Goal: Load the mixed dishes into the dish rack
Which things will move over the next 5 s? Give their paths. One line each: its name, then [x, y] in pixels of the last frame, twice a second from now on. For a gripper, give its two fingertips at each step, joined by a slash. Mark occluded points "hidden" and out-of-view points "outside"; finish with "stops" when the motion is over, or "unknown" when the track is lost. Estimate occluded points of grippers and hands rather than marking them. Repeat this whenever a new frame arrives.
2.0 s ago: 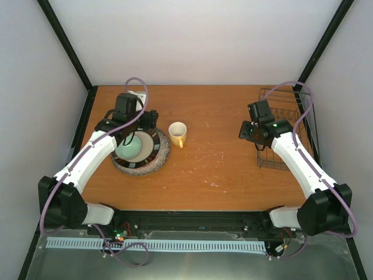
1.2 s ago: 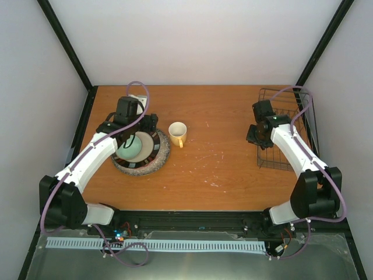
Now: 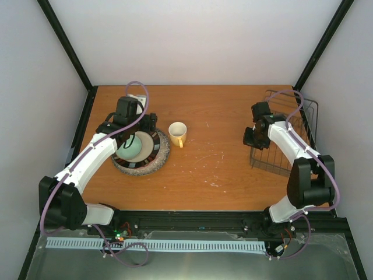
wire dish rack: [283, 134] [266, 131] [248, 132] [241, 136] [236, 138] [234, 138] [231, 135] stops
robot's left gripper: [140, 116]/[157, 118] [140, 116]/[157, 118] [139, 117]/[157, 118] [137, 115]/[155, 117] [138, 117]/[155, 120] [140, 120]/[157, 123] [141, 121]/[158, 124] [143, 122]/[160, 125] [154, 122]/[168, 126] [169, 128]/[181, 133] [168, 121]/[179, 127]
robot's right gripper: [250, 144]/[250, 145] [236, 147]/[236, 147] [220, 151]/[221, 151] [211, 155]/[211, 155] [204, 157]/[205, 158] [201, 156]/[201, 156] [197, 155]/[199, 155] [194, 152]/[202, 153] [205, 140]/[217, 141] [219, 139]/[231, 142] [219, 139]/[230, 141]

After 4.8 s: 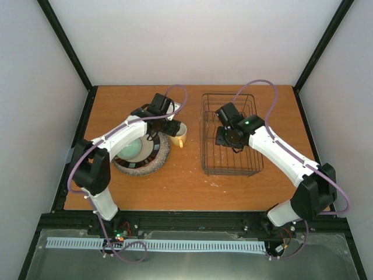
yellow mug: [178, 134] [178, 134] [178, 134] [171, 119] [164, 103] [170, 99] [173, 98] [175, 97] [175, 95] [184, 97] [209, 100]
robot's left gripper: [167, 124]/[179, 129] [169, 125]/[179, 130] [169, 127]/[178, 132] [174, 129]/[175, 129] [161, 102]/[162, 102] [155, 93]/[156, 94] [159, 91]/[160, 92] [159, 92]/[161, 92] [160, 90]/[162, 91] [153, 85]/[170, 92] [126, 81]/[153, 84]
robot's right gripper: [219, 139]/[230, 141] [219, 139]/[230, 141] [218, 139]/[229, 141] [218, 139]/[229, 141] [215, 130]/[223, 135] [198, 109]/[195, 112] [186, 116]/[182, 120] [183, 111]/[179, 115] [180, 108]/[178, 108] [185, 110]/[183, 111] [206, 100]/[208, 100]

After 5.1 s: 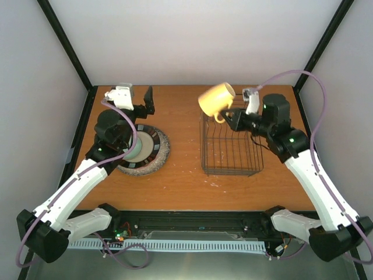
yellow mug: [217, 100] [235, 146] [227, 148] [220, 151] [216, 153] [215, 154] stops
robot's left gripper: [124, 85]/[151, 87] [127, 92]/[153, 94] [127, 95]/[153, 97] [127, 96]/[153, 98] [126, 98]/[152, 99] [125, 99]/[151, 101] [122, 103]/[148, 104] [120, 108]/[146, 109] [117, 115]/[131, 114] [103, 133]/[118, 129] [109, 139]/[120, 136]
robot's right gripper: [222, 112]/[224, 112] [240, 154]/[243, 154] [232, 154]/[235, 154] [225, 158]/[228, 157] [221, 160]/[223, 159] [221, 161]/[223, 160] [219, 163]/[222, 162] [215, 165]/[222, 162] [220, 144]/[235, 140] [206, 132]/[221, 127] [201, 131]/[215, 126]

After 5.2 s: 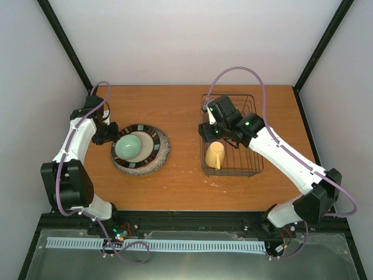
mint green bowl: [128, 147] [128, 147] [130, 144] [134, 138] [147, 124] [166, 108] [181, 110] [185, 110] [188, 111] stops
robot's left gripper: [107, 141]/[118, 138] [112, 144]/[121, 142] [119, 145]/[124, 144] [124, 143]/[125, 142] [133, 115]/[134, 115] [163, 105]/[163, 105] [178, 107]/[178, 107] [186, 109]/[185, 109] stops
robot's right gripper: [200, 131]/[214, 126] [199, 129]/[214, 123] [200, 129]/[214, 123] [200, 129]/[214, 123] [200, 123]/[214, 120] [208, 113]/[207, 118] [209, 110]/[202, 118] [202, 114]/[195, 122] [201, 111]/[194, 119] [198, 113]/[192, 120] [198, 114]/[193, 120]

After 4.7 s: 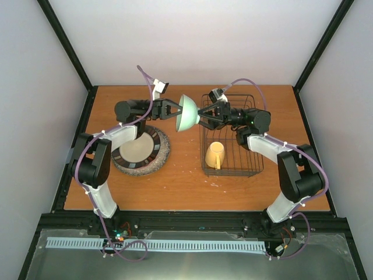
mint green bowl: [187, 113] [187, 113] [186, 112] [186, 110] [188, 110] [196, 110] [208, 110] [219, 103] [235, 127] [248, 142] [243, 154]
robot's left gripper: [186, 110]/[185, 111] [186, 110]/[186, 110] [186, 110]/[186, 110] [188, 107]/[187, 107] [191, 107]/[190, 108] [193, 107]/[191, 108] [192, 107]/[192, 107] [188, 102]/[191, 103] [170, 96]/[177, 98] [159, 99]/[168, 102] [152, 101]/[162, 104]
robot's right gripper: [198, 114]/[193, 120] [198, 114]/[193, 120] [197, 114]/[193, 120] [197, 112]/[192, 118] [197, 112]/[193, 119] [203, 112]/[199, 119] [218, 111]/[215, 118] [226, 102]/[228, 106] [238, 127]/[246, 131] [250, 138]/[262, 142] [241, 153]/[253, 155]

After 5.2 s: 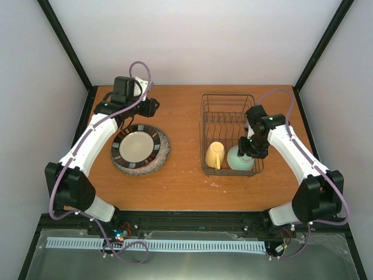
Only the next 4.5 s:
robot's left gripper: [148, 102]/[158, 105] [137, 106]/[151, 109] [131, 112]/[146, 114] [123, 115]/[138, 115] [111, 128]/[126, 125] [113, 137]/[127, 132] [113, 142]/[122, 138] [104, 146]/[111, 142] [113, 148]/[117, 144] [118, 145]/[118, 144]
robot's right gripper: [239, 155]/[251, 157] [236, 157]/[248, 158] [233, 155]/[245, 156] [234, 156]/[246, 157] [234, 155]/[246, 156] [230, 159]/[251, 159] [230, 124]/[251, 125] [226, 124]/[246, 124] [223, 124]/[243, 123] [222, 124]/[242, 124]

